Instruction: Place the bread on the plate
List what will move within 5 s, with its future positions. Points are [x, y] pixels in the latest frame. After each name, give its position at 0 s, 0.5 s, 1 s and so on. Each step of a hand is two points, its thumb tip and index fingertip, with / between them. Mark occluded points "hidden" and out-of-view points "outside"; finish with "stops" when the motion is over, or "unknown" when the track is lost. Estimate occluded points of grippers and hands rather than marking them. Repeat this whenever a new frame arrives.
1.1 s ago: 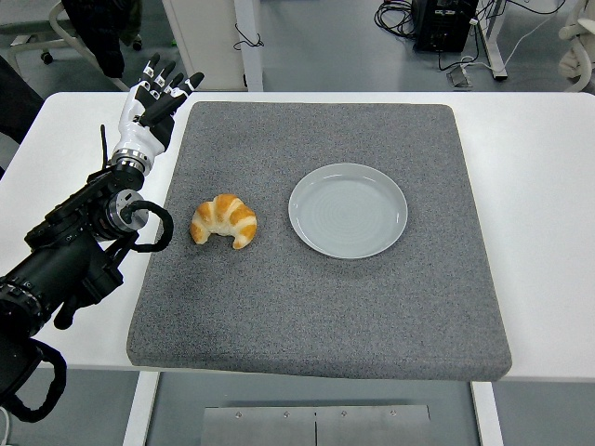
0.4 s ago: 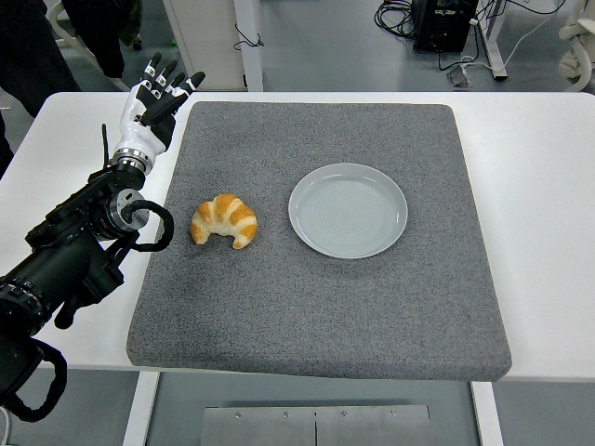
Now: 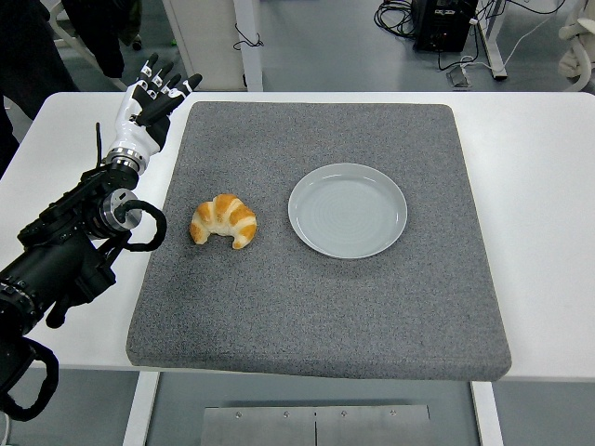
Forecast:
golden croissant: [224, 220] [224, 220] [224, 220] [224, 220] [224, 220] [224, 220] [224, 220] [224, 220] [224, 221] [226, 217] [230, 179]
white and black robot hand: [200, 76]/[155, 55] [204, 70]/[158, 34] [210, 78]/[167, 20] [222, 130]/[203, 50] [210, 190]/[221, 102] [203, 234]/[231, 151] [226, 254]/[256, 174] [214, 240]/[242, 162] [226, 238]/[252, 169] [234, 235]/[257, 194] [237, 197]/[259, 163]

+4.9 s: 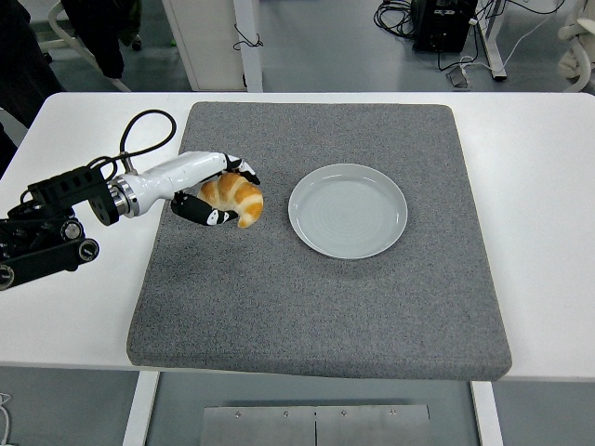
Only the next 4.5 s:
golden croissant: [231, 198] [229, 112] [272, 108] [325, 137] [334, 170] [336, 201] [331, 213] stops
white and black robot hand: [238, 215]/[259, 182] [236, 132]/[260, 94] [277, 128]/[307, 87] [328, 156]/[362, 119] [337, 186]/[370, 154] [339, 217]/[371, 186] [337, 227]/[366, 198] [330, 236]/[372, 172] [333, 204]/[358, 123] [309, 126]/[305, 44]

